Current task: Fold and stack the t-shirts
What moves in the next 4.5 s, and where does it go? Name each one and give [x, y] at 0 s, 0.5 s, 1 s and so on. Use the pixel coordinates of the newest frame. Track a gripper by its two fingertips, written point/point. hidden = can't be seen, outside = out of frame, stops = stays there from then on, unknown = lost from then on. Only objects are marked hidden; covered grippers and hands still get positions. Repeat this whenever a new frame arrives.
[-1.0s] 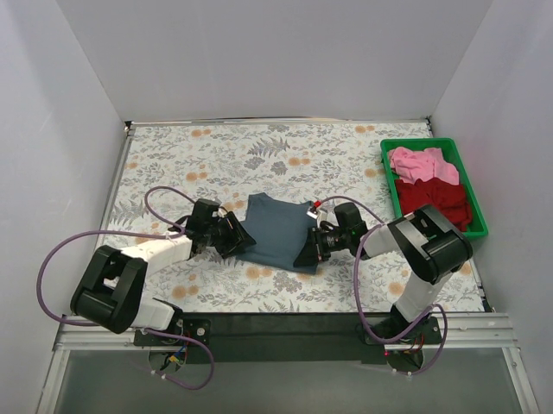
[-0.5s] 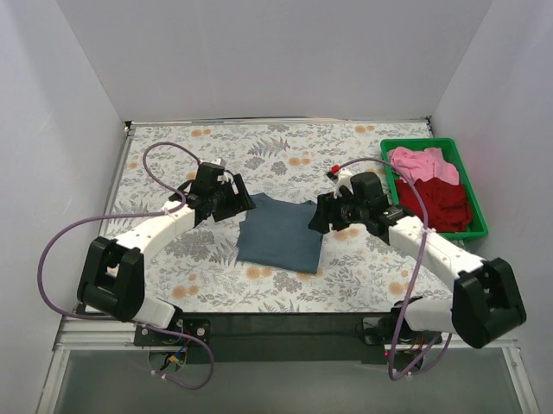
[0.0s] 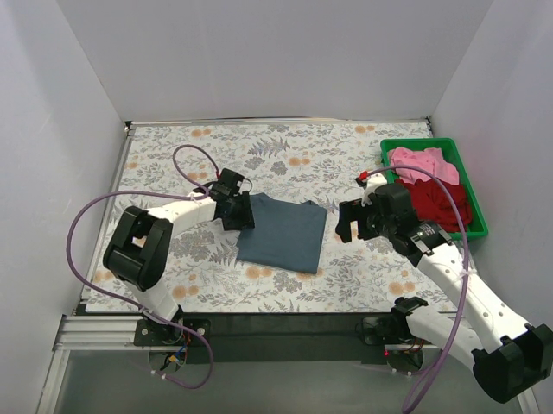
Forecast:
folded blue-gray t-shirt: [281, 233] [237, 217] [193, 201] [160, 189] [158, 187] stops
robot's left gripper: [247, 230]/[254, 222] [244, 222]/[244, 222] [171, 198]/[171, 198] [129, 180]/[131, 179] [114, 183]/[124, 174] [135, 153]/[143, 127] [167, 165]/[175, 140] [159, 206]/[171, 181] [148, 207]/[157, 181] [151, 205]/[161, 179]
robot's right gripper: [338, 227]/[361, 221] [344, 231]/[368, 224] [339, 219]/[362, 211] [333, 211]/[356, 204] [335, 205]/[358, 198] [360, 190]/[394, 185] [425, 191]/[467, 195] [437, 195]/[481, 200] [431, 195]/[474, 199] [426, 194]/[469, 198]

